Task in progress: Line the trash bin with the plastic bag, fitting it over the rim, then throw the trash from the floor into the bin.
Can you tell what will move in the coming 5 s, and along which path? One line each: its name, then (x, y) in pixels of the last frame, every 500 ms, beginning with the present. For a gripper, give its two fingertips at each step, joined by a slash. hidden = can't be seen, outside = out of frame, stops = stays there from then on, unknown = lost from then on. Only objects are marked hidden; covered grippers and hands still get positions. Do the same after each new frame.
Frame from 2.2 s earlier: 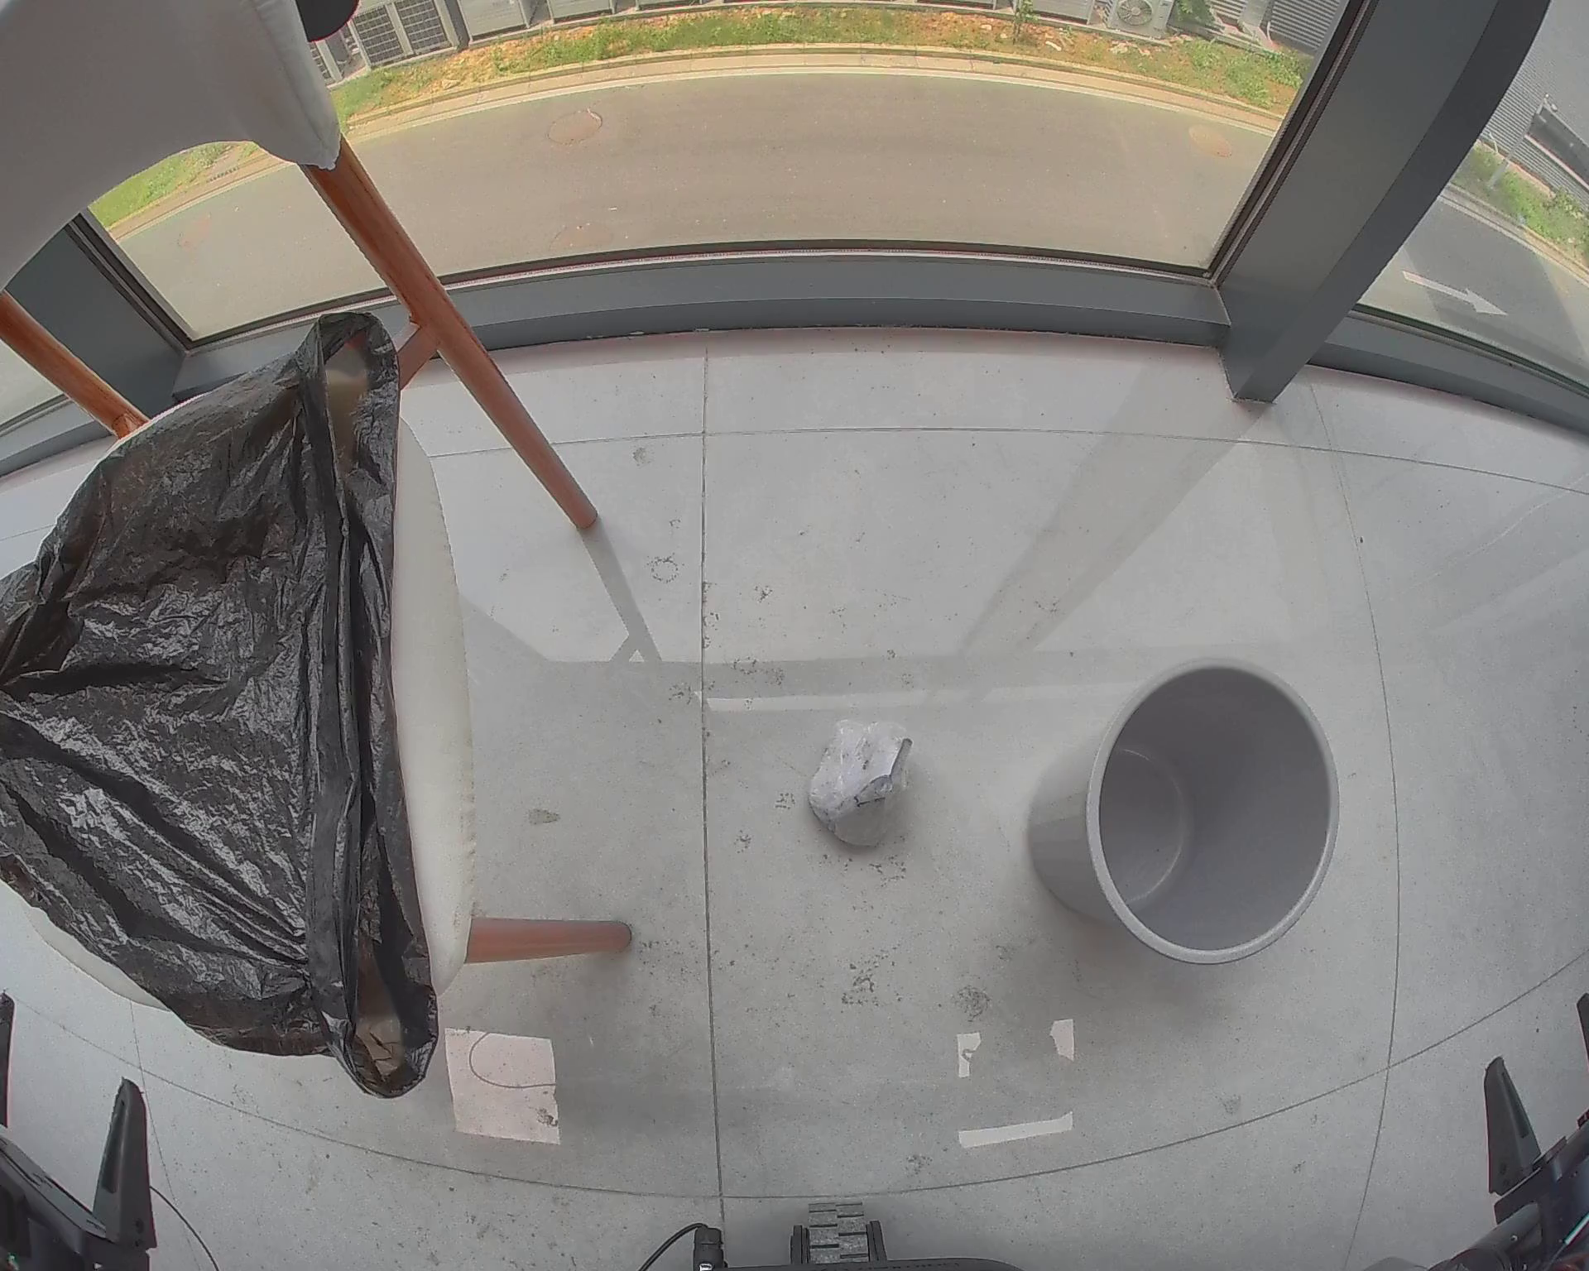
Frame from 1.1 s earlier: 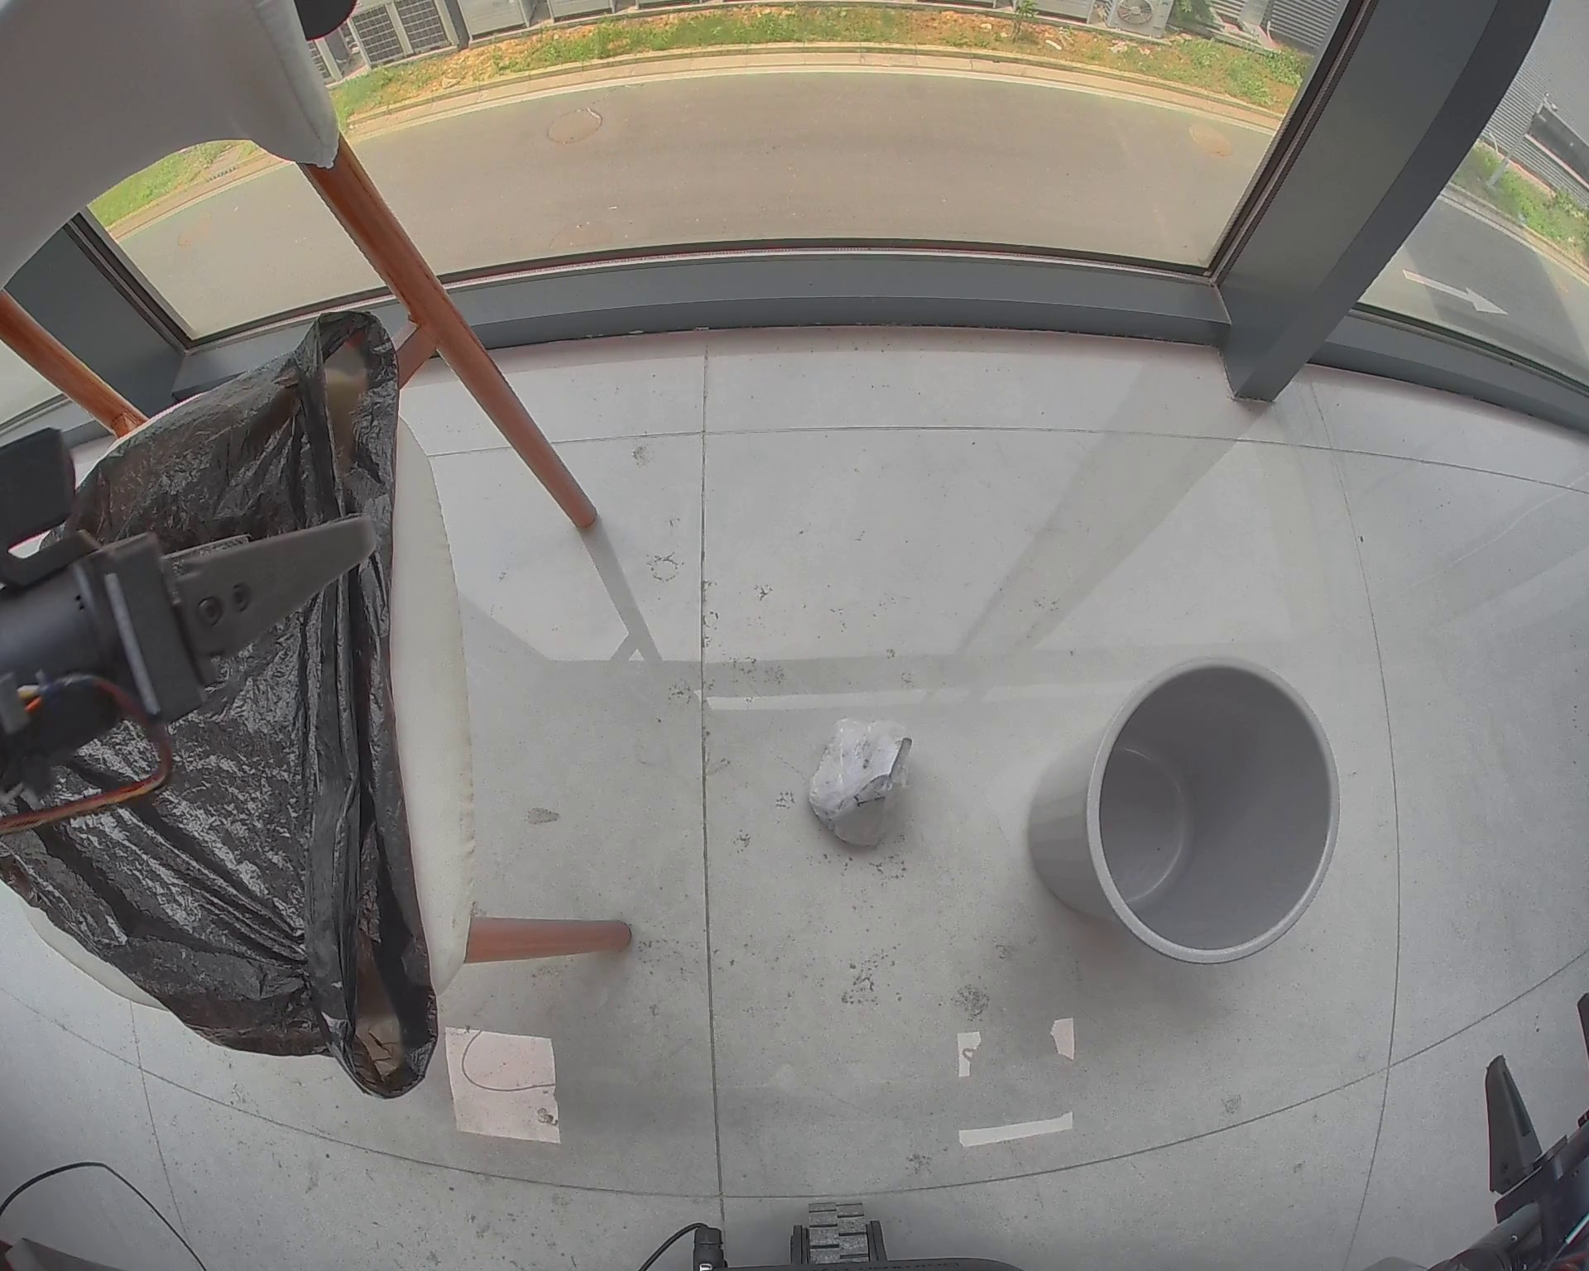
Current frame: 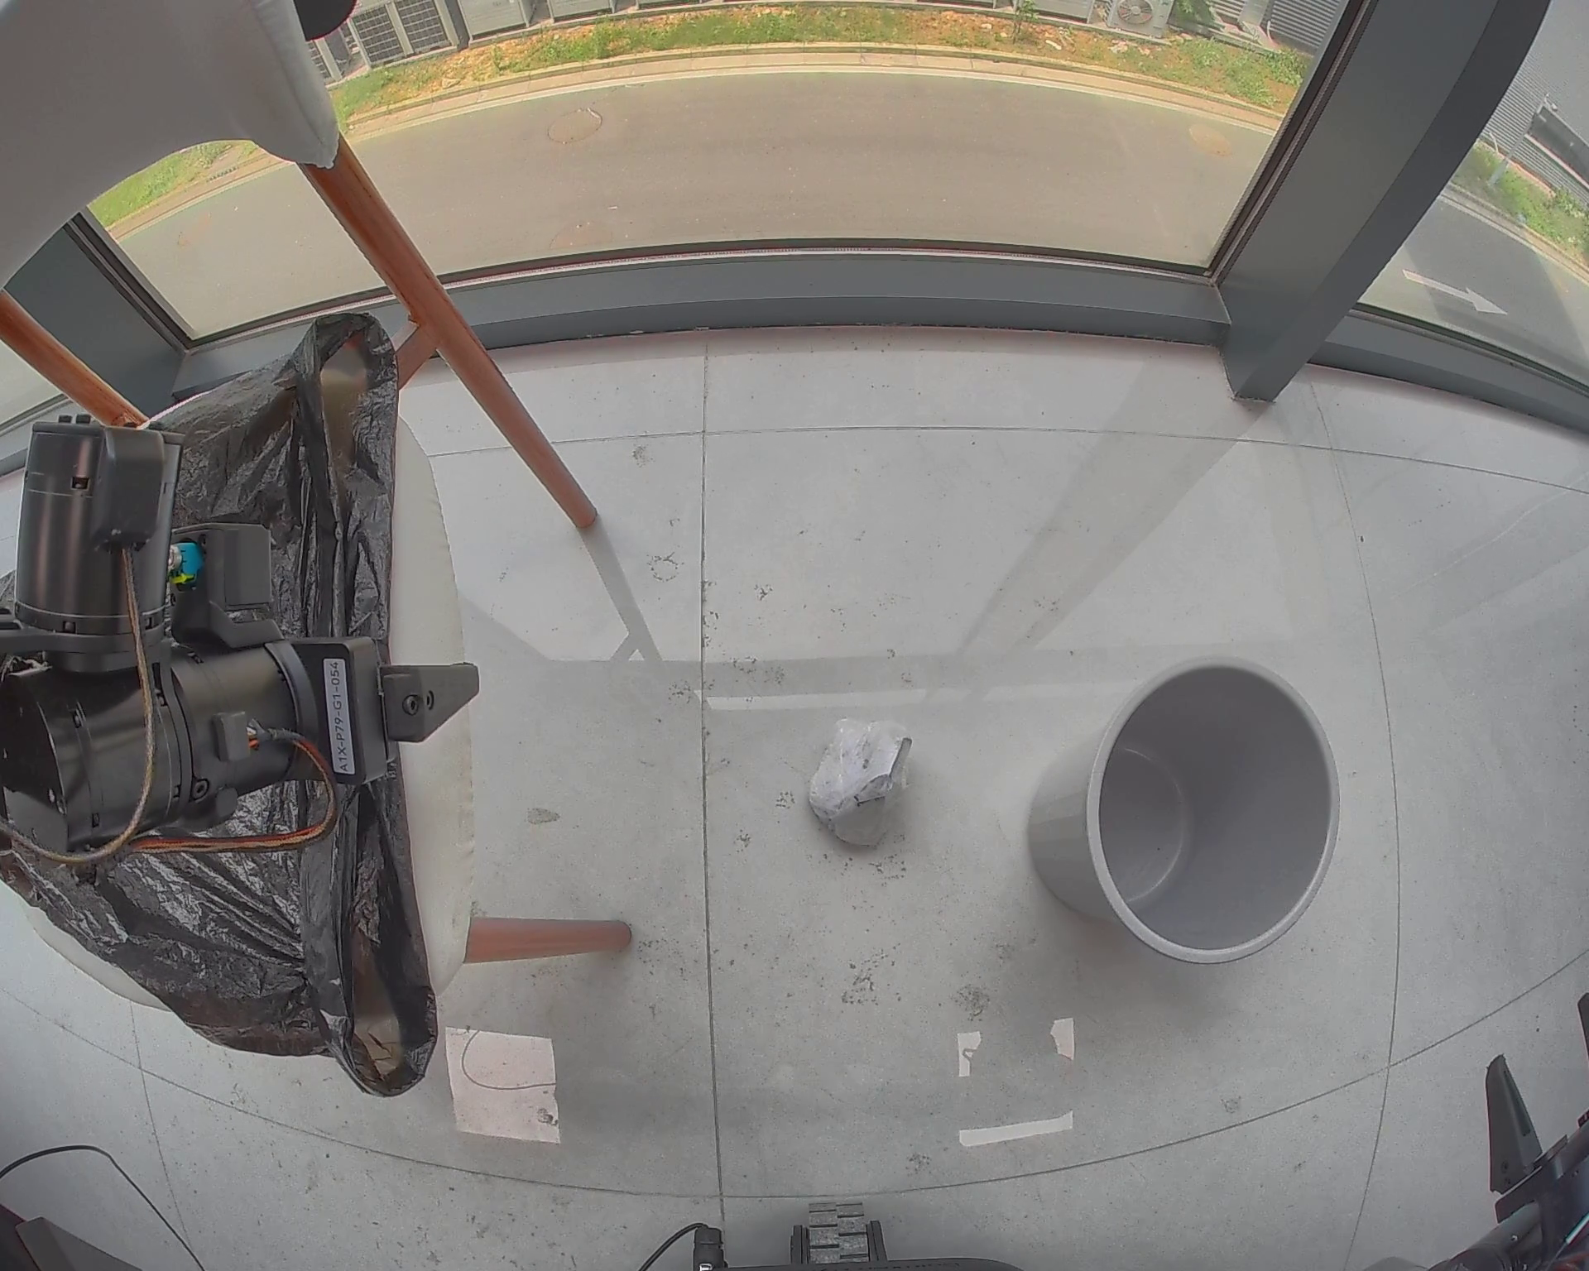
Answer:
black plastic bag: (228, 715) (220, 717) (246, 743) (229, 781) (223, 724) (379, 683) (573, 670) (768, 741) (860, 782) (872, 764) (872, 780)
crumpled white paper: (859, 777) (859, 777) (859, 777) (859, 777) (845, 777) (762, 782) (683, 787) hidden (593, 792) (593, 792) hidden
robot's left gripper: (311, 682)/(465, 683) (364, 690)/(376, 690) (394, 673)/(403, 669) (332, 659)/(332, 650) (227, 592)/(210, 578) (191, 665)/(151, 648) (653, 535)/(627, 510) (878, 533)/(871, 513) (914, 586)/(910, 574) (893, 635)/(893, 626) (969, 698)/(976, 695)

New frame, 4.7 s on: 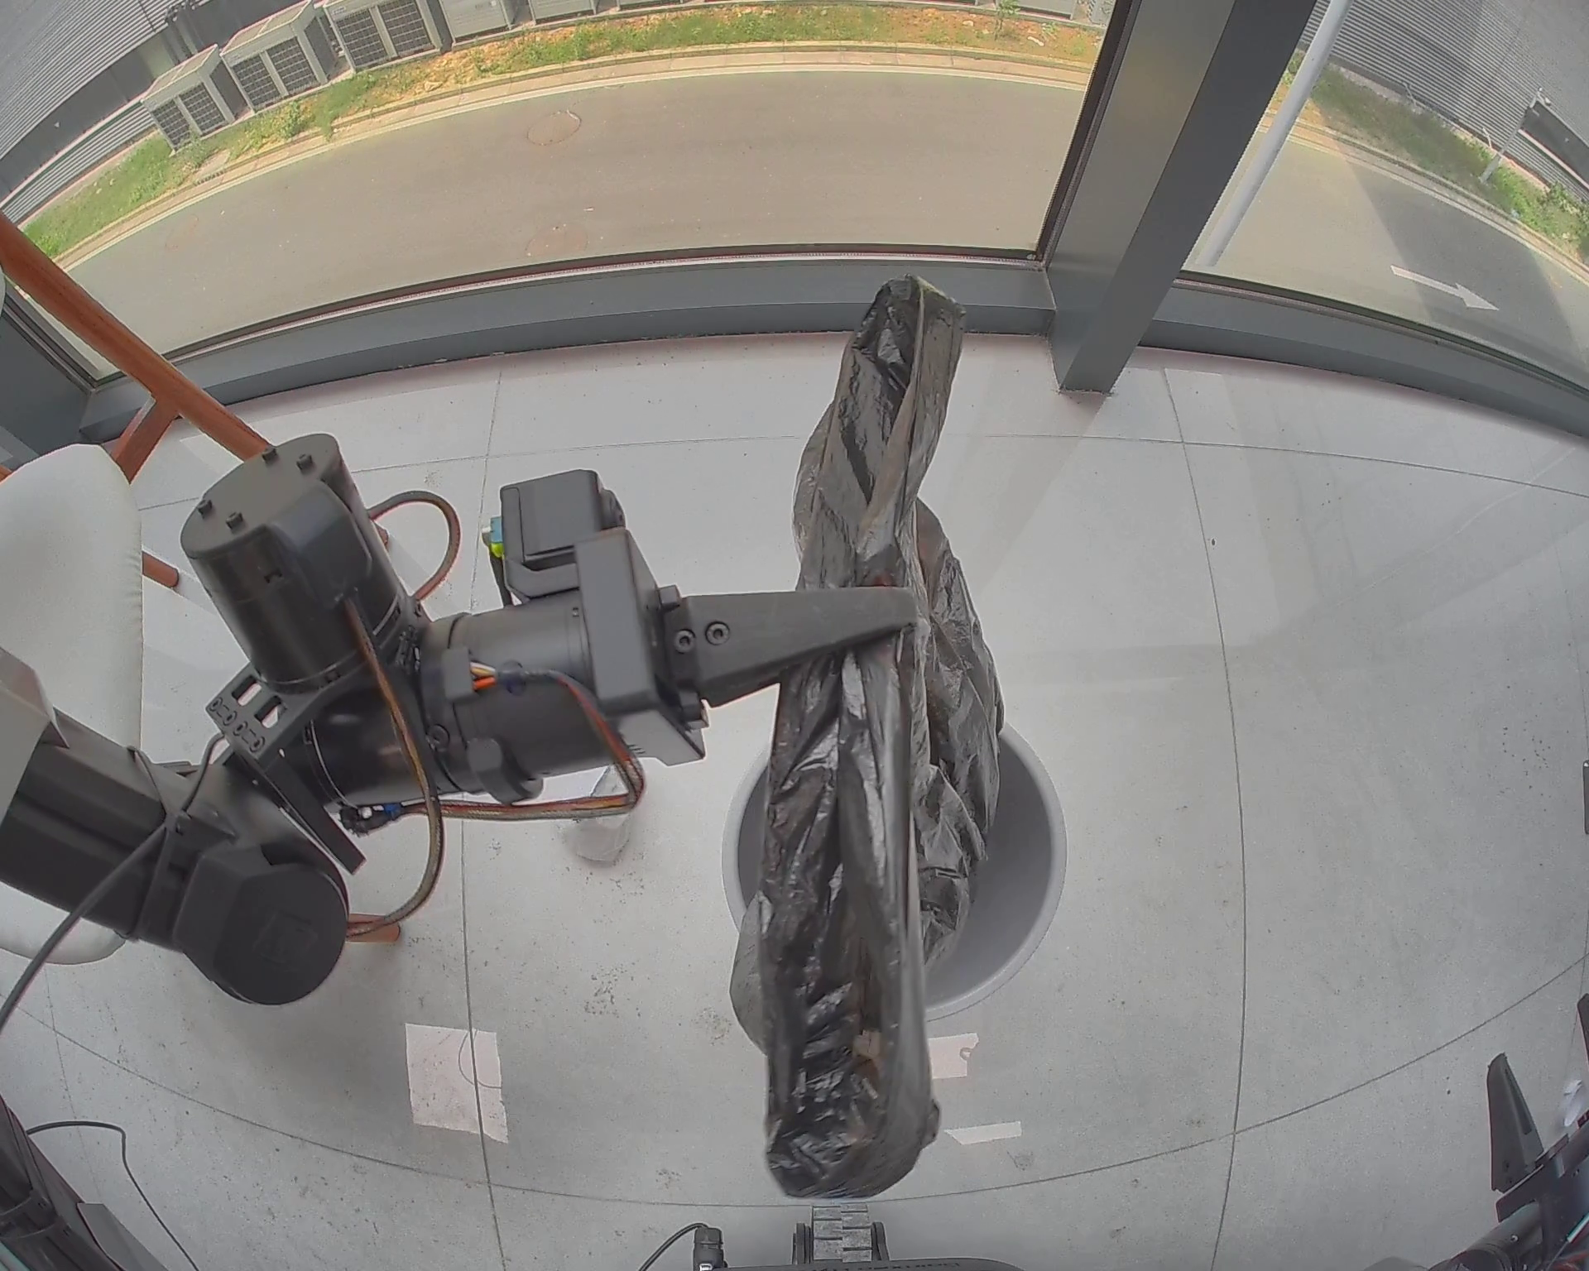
black plastic bag: (871, 752) (873, 798) (874, 844) (879, 829) (884, 804) (886, 799) (895, 801) (945, 808) (995, 821) (1009, 831) (1010, 834)
robot's left gripper: (900, 610)/(902, 604) (1007, 809)/(1015, 808) (930, 939)/(940, 944) (935, 871)/(946, 878) (927, 835)/(938, 844) (932, 837)/(942, 846) (932, 834)/(942, 843) (974, 811)/(985, 818) (1086, 893)/(1093, 899) (931, 831)/(1057, 924) (986, 749)/(1132, 823)
robot's right gripper: (1498, 1059)/(1581, 1005) (1498, 1058)/(1581, 1005) (1506, 1052)/(1587, 998) (1556, 871)/outside (1245, 721)/(1324, 764) (985, 662)/(1097, 734) (969, 656)/(1048, 706) (1071, 701)/(1076, 702) (1164, 762)/(1168, 762) (1172, 770)/(1176, 770) (1174, 773)/(1178, 773)

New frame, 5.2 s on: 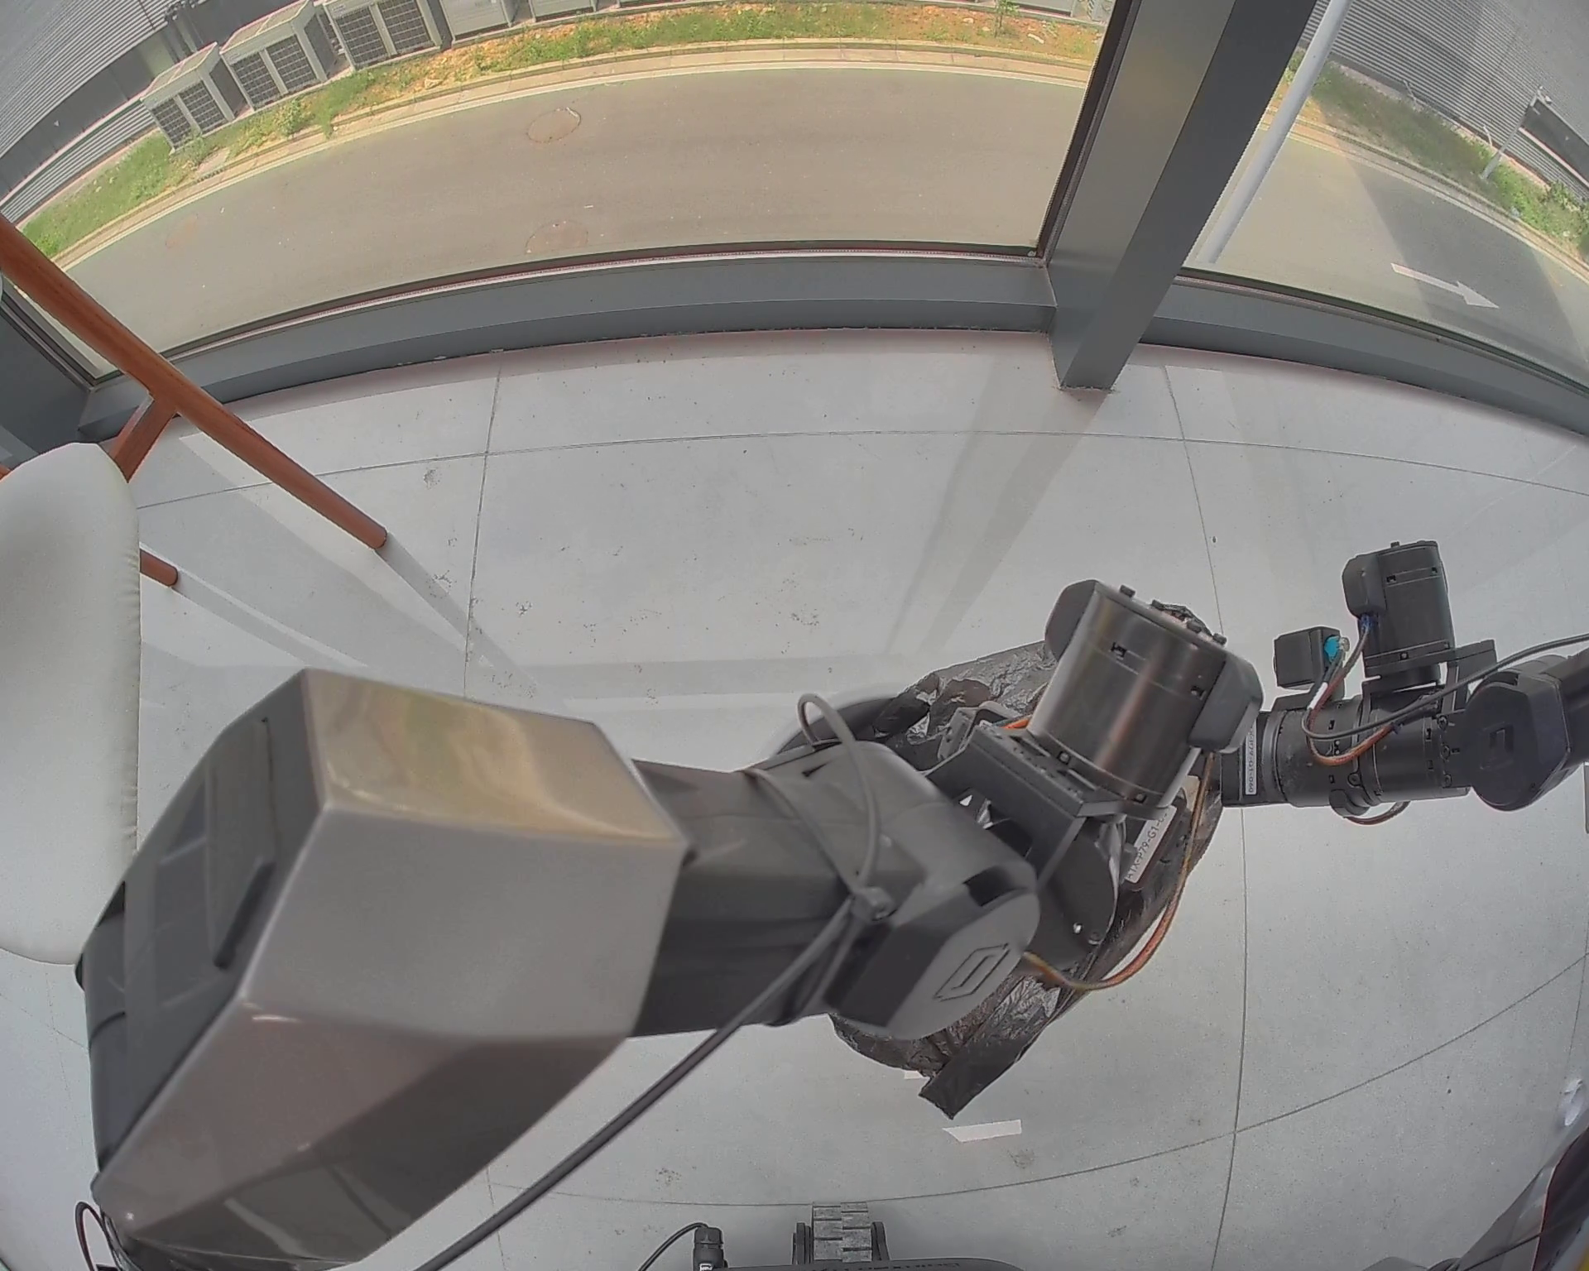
black plastic bag: (1010, 834) (1007, 832) (1004, 830) (988, 817) (953, 827) (919, 824) (904, 825) stops
robot's left gripper: (999, 724)/(1147, 792) (1003, 777)/(1136, 837) (1039, 852)/(1044, 855) (926, 751)/(933, 754) (817, 701)/(824, 703) (748, 715)/(755, 718) (733, 696)/(742, 699) (694, 718)/(843, 770) (814, 838)/(964, 882) (804, 845)/(947, 879) (823, 858)/(889, 874)
robot's right gripper: (1175, 770)/(1179, 770) (1173, 748)/(1177, 748) (1175, 750)/(1179, 750) (1172, 753)/(1176, 753) (1130, 801)/(1134, 800) (1104, 715)/(1141, 711) (1123, 758)/(1201, 747) (1165, 801)/(1240, 784) (1171, 809)/(1245, 790) (1172, 814)/(1246, 795) (1174, 826)/(1247, 806)

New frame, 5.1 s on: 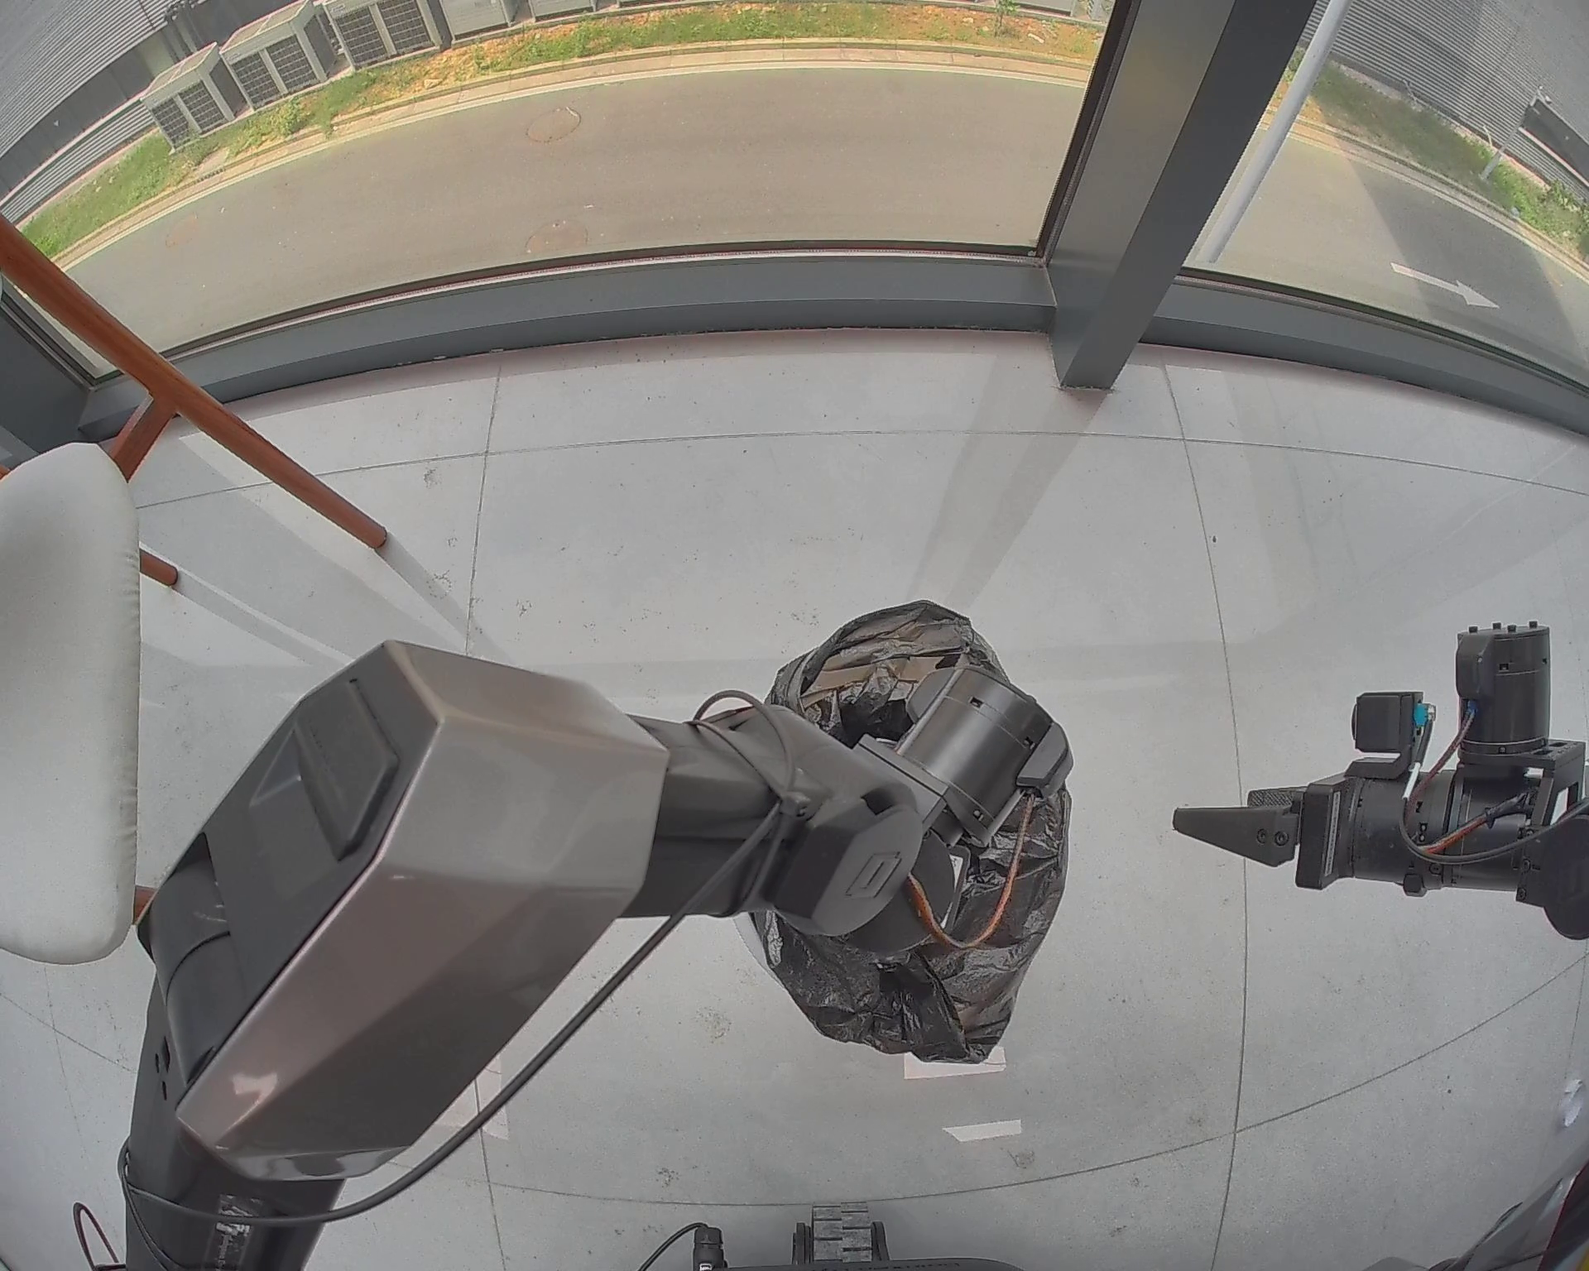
black plastic bag: (906, 829) (898, 835) (889, 849) (888, 850) (879, 848) (861, 851) (862, 864) stops
robot's left gripper: (845, 866)/(866, 871) (748, 885)/(755, 887) (635, 925)/(642, 928) (579, 907)/(683, 941) (525, 882)/(669, 934) (452, 787)/(587, 813) (515, 842)/(652, 882) (511, 901)/(640, 954) (531, 809)/(672, 849) (398, 831)/(529, 840) (391, 885)/(509, 871)
robot's right gripper: (1176, 826)/(1250, 807) (1191, 833)/(1264, 816) (1194, 833)/(1266, 817) (1198, 833)/(1270, 817) (1202, 859)/(1275, 843) (1206, 875)/(1278, 856) (1207, 879)/(1280, 860) (1216, 891)/(1287, 872) (1234, 887)/(1305, 872) (1241, 888)/(1311, 872) (1261, 881)/(1331, 870)

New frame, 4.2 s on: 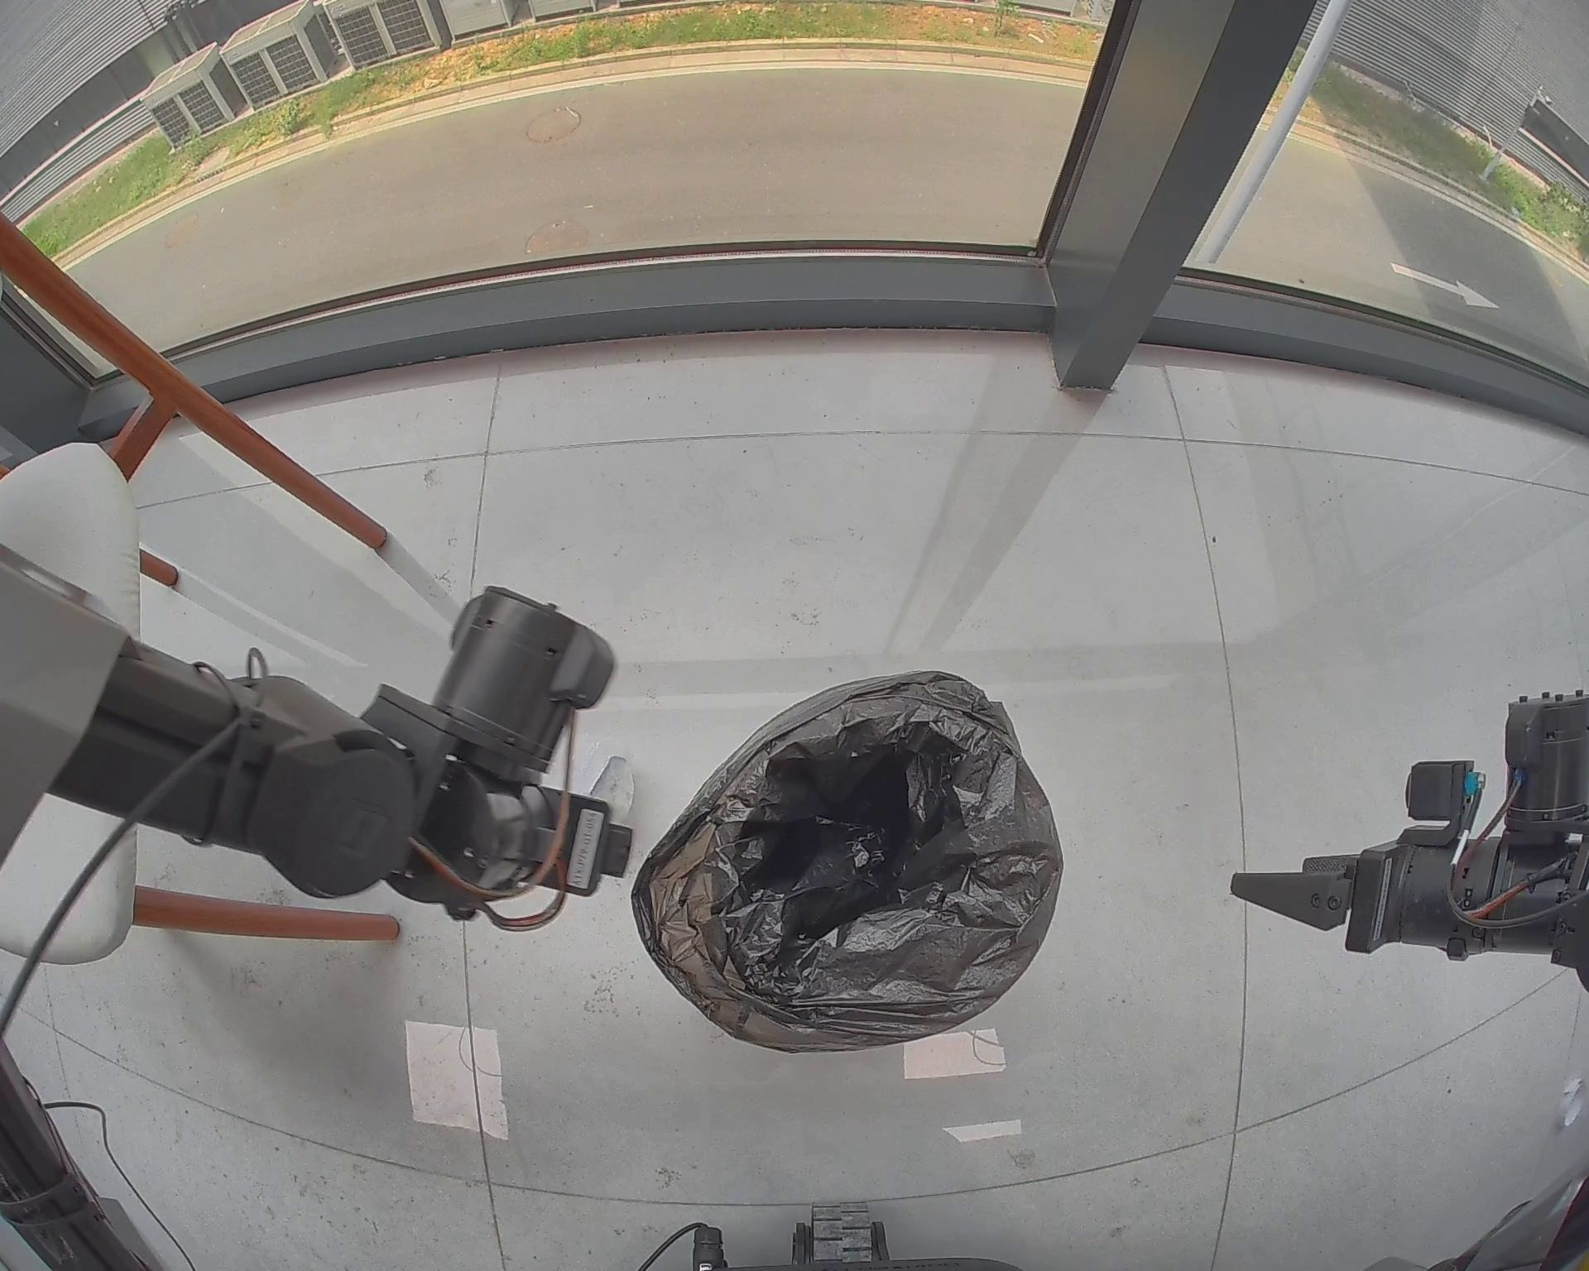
crumpled white paper: (593, 792) (593, 792) (593, 792) (593, 792) (593, 792) (591, 788) (578, 770) (566, 751) (580, 598) (705, 636) (856, 731)
robot's left gripper: (470, 808)/(612, 844) (376, 850)/(501, 844) (419, 887)/(531, 871) (480, 878)/(585, 877) (521, 819)/(620, 823) (539, 787)/(635, 788) (596, 788)/(633, 788) (583, 774)/(596, 774) (533, 578)/(549, 577) (801, 631)/(822, 636) (881, 721)/(932, 737)
robot's right gripper: (1235, 889)/(1306, 873) (1245, 887)/(1315, 872) (1279, 879)/(1349, 873) (1300, 874)/(1367, 882) (1307, 868)/(1375, 876) (1310, 864)/(1378, 872) (1310, 868)/(1378, 875) (1311, 879)/(1379, 886) (1320, 888)/(1386, 893) (1343, 907)/(1408, 907) (1353, 892)/(1417, 894)

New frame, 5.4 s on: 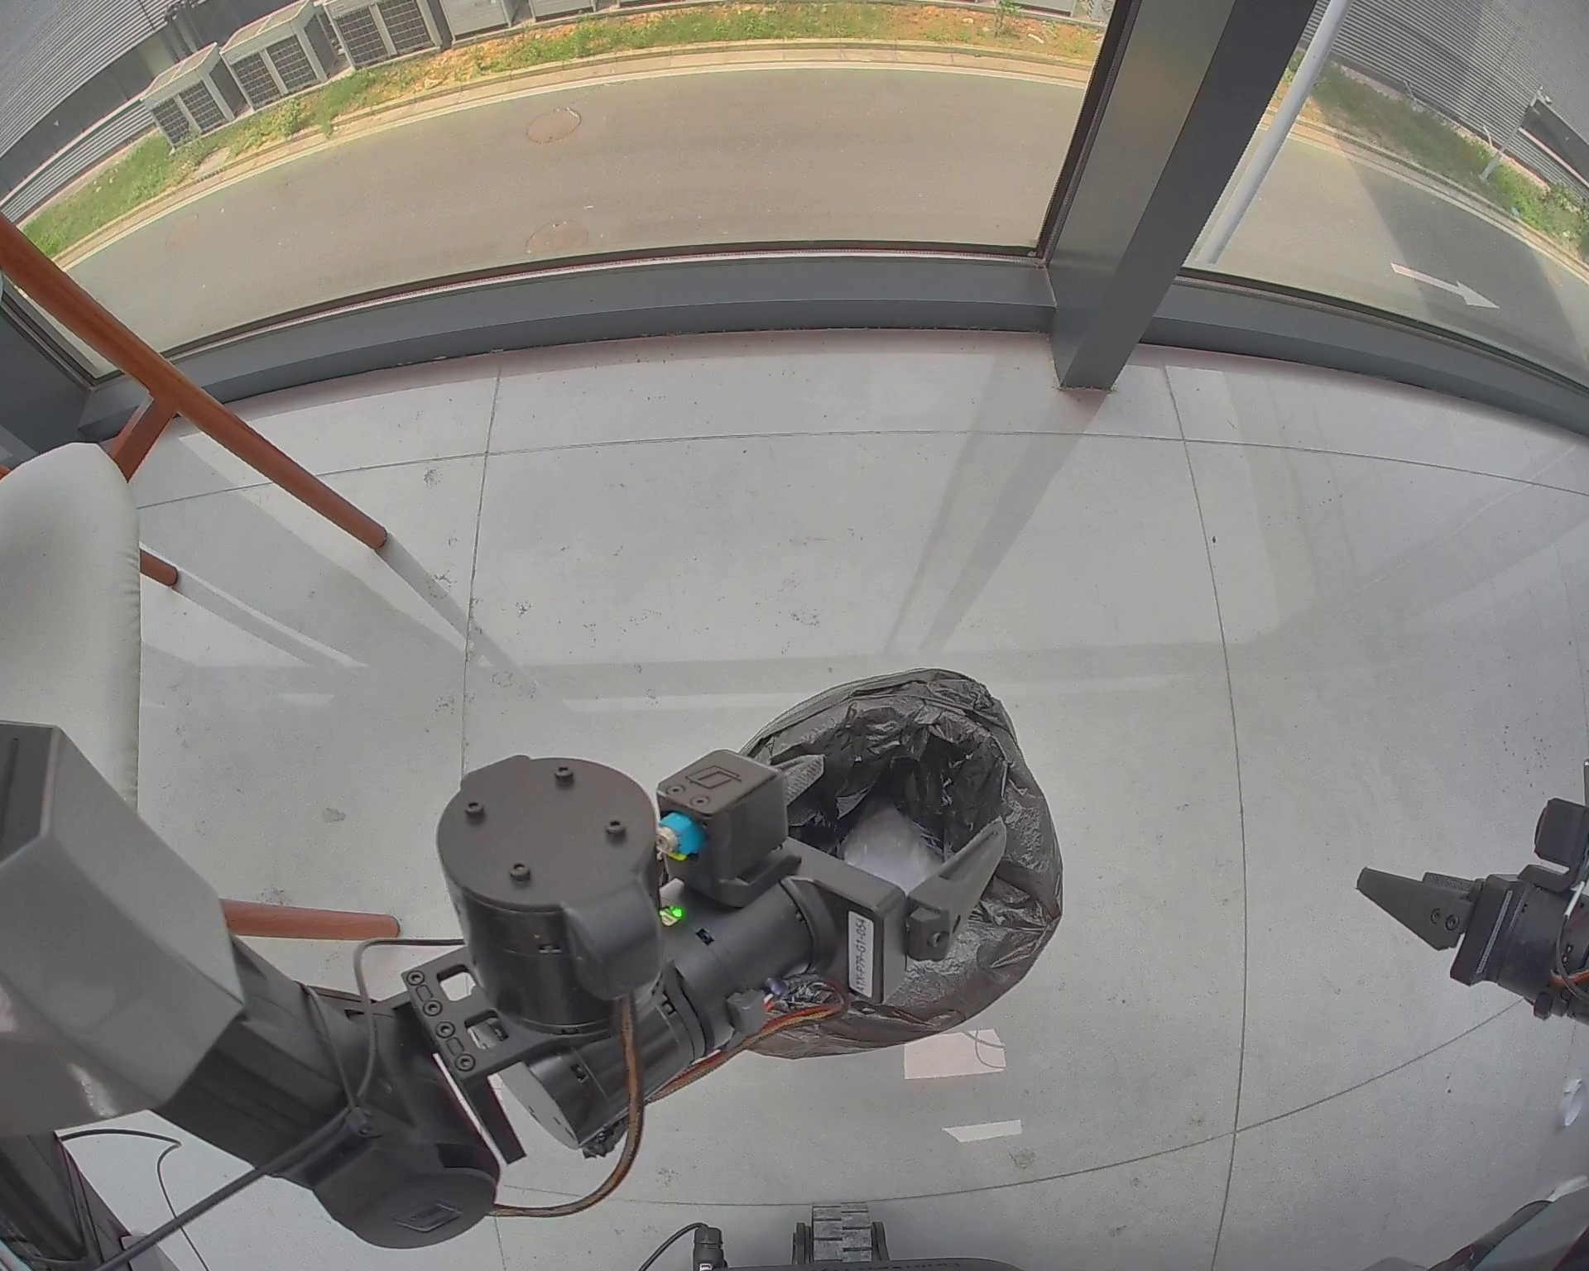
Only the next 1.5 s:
robot's left gripper: (816, 770)/(986, 830) (543, 627)/(710, 623) (104, 686)/(208, 636) (47, 985)/(137, 987)
robot's right gripper: (1362, 884)/(1426, 887) (1418, 892)/(1477, 881) (1443, 1077)/(1521, 991) (1486, 1061)/(1570, 1000)

